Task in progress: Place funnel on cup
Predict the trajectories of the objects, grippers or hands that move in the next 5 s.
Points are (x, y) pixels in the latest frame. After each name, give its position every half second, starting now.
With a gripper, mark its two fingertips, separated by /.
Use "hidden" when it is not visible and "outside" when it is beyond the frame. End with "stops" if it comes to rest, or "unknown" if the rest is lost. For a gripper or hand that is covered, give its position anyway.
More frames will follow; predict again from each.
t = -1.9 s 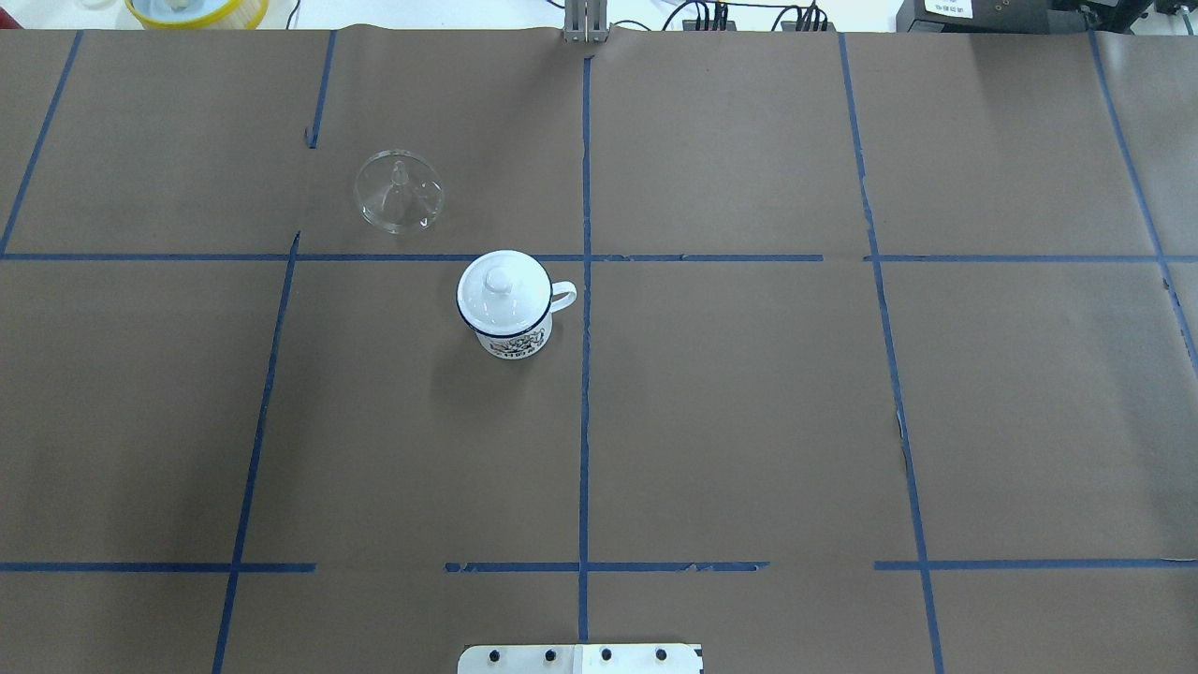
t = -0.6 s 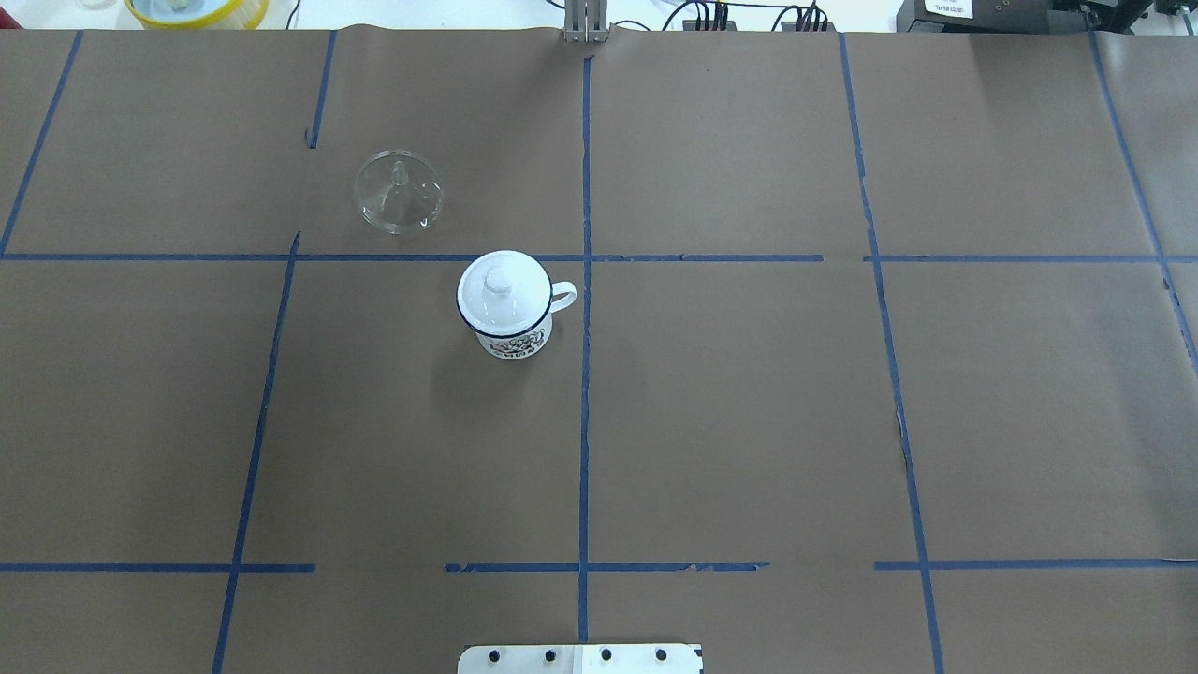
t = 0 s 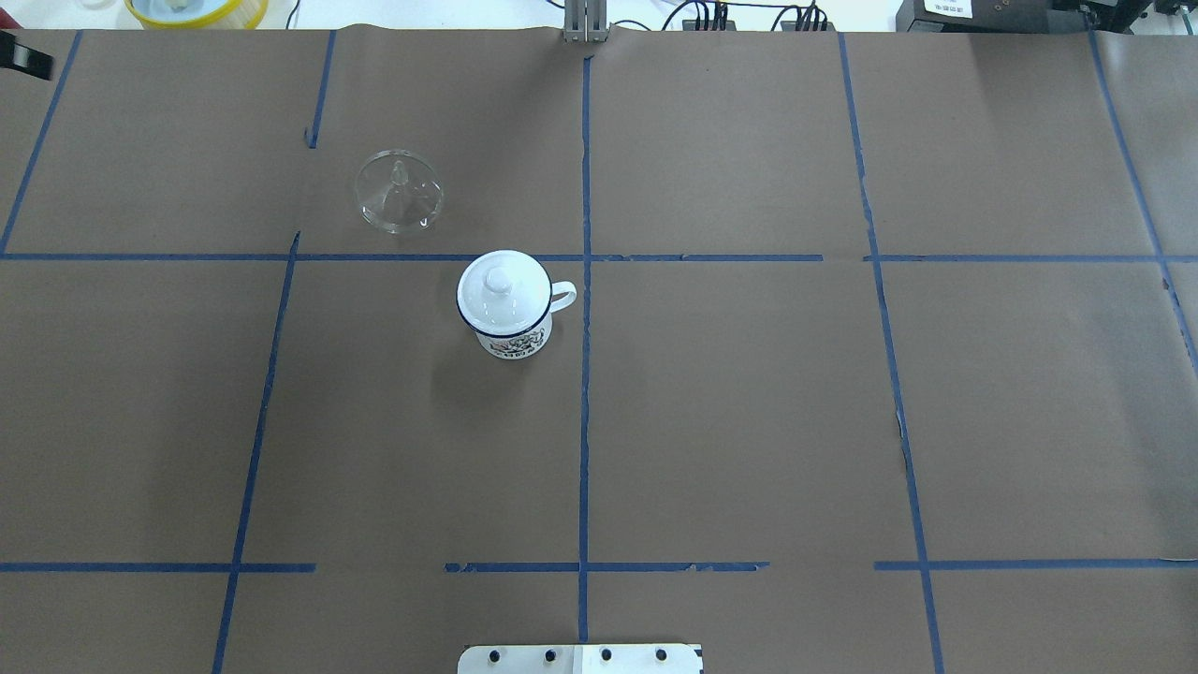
white cup lid with knob: (504, 292) (504, 292) (504, 292) (504, 292) (504, 292) (504, 292) (504, 292) (504, 292) (504, 292) (497, 292) (474, 321)
robot's left gripper: (69, 78)/(135, 89) (298, 145)/(378, 138) (434, 220)/(513, 206) (459, 262)/(535, 248) (469, 282)/(545, 270) (466, 286)/(542, 274) (465, 289)/(535, 277) (486, 288)/(521, 282) (490, 286)/(519, 281) (485, 280)/(515, 275) (450, 311)/(482, 305)

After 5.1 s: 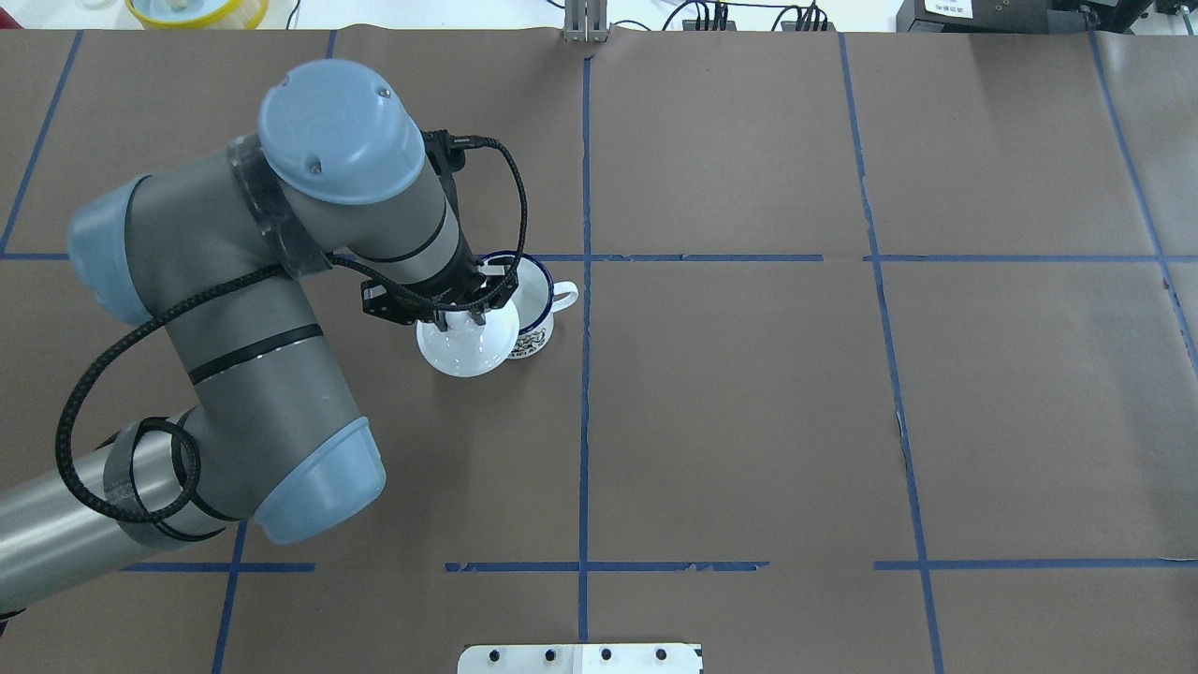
white cup lid with knob: (466, 331) (480, 438) (479, 462) stops
robot's left gripper: (449, 329)/(481, 324) (464, 434)/(494, 429) (464, 462)/(493, 457) (462, 464)/(490, 459) (446, 458)/(509, 447) (396, 321)/(473, 295) (378, 171)/(426, 105) (389, 174)/(391, 99) (407, 232)/(405, 164) (385, 193)/(375, 129) (385, 186)/(374, 123)

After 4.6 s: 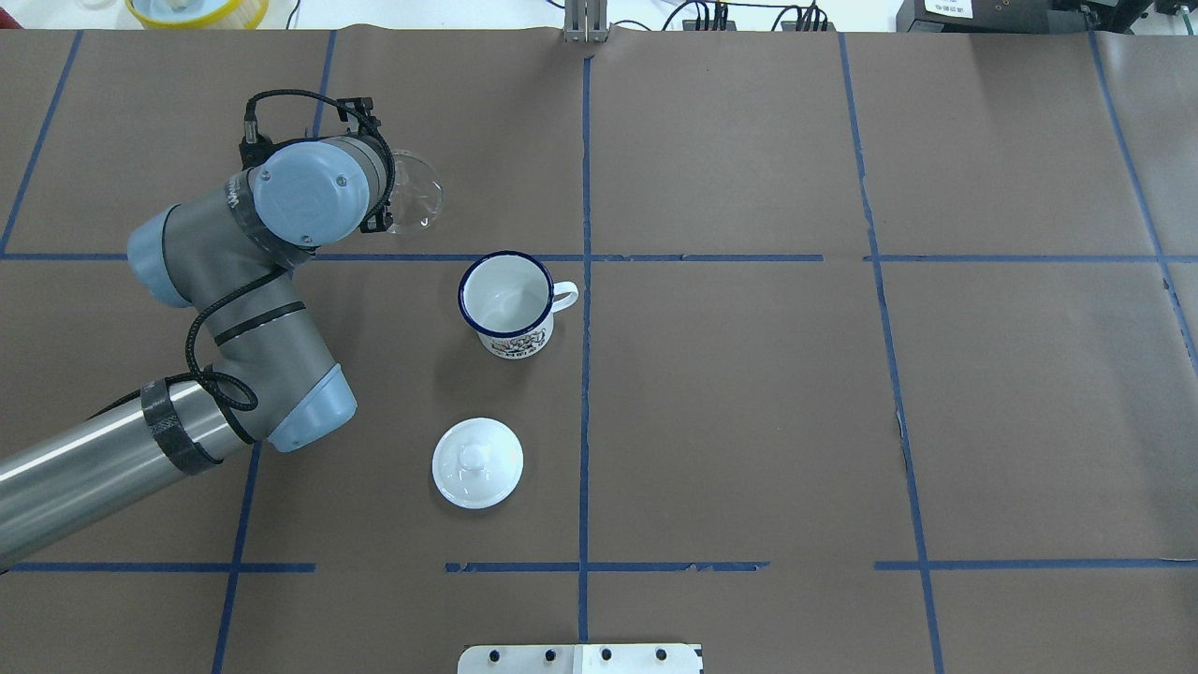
clear glass funnel: (399, 193) (399, 193) (399, 192) (401, 186) (404, 179) (432, 196) (464, 217) (490, 232) hidden hidden hidden
robot's left gripper: (383, 190)/(372, 126) (386, 186)/(375, 123) (387, 177)/(378, 135) (388, 157)/(387, 155) (404, 129)/(404, 126) (429, 163)/(430, 160) (484, 192)/(487, 190) (533, 211)/(536, 210) (547, 241)/(549, 240) (541, 266)/(544, 265) (541, 283)/(545, 282)

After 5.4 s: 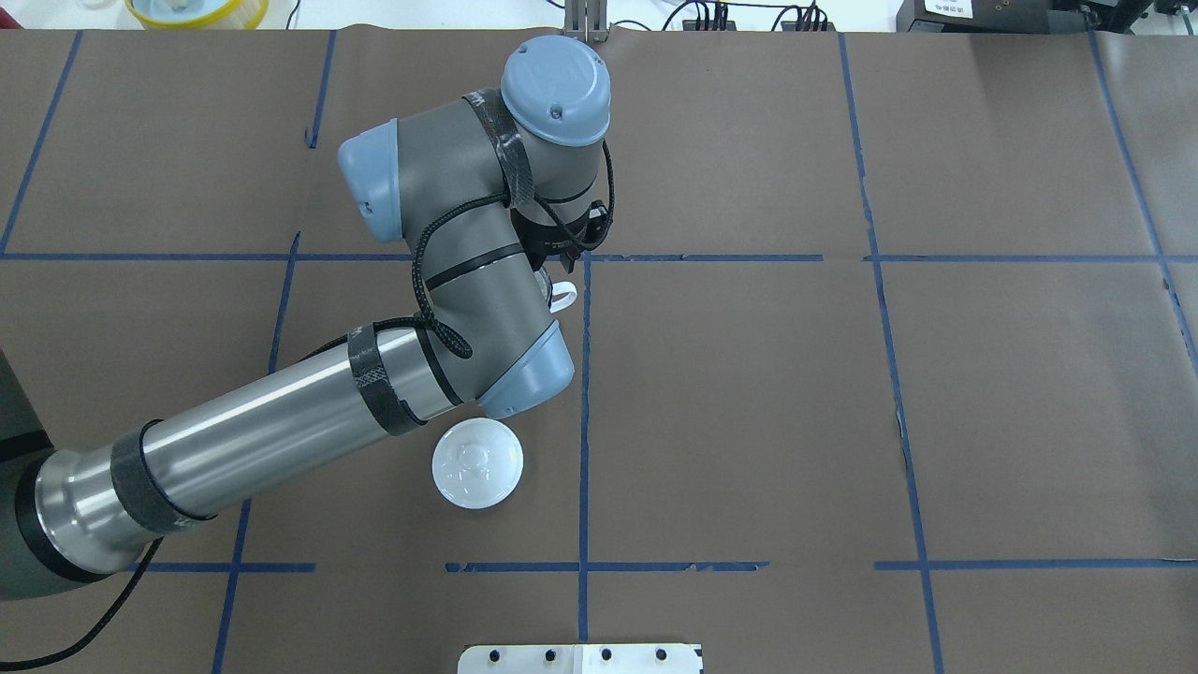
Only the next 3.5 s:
robot's left gripper: (533, 283)/(561, 271) (494, 236)/(570, 210) (225, 109)/(317, 111) outside outside outside outside outside

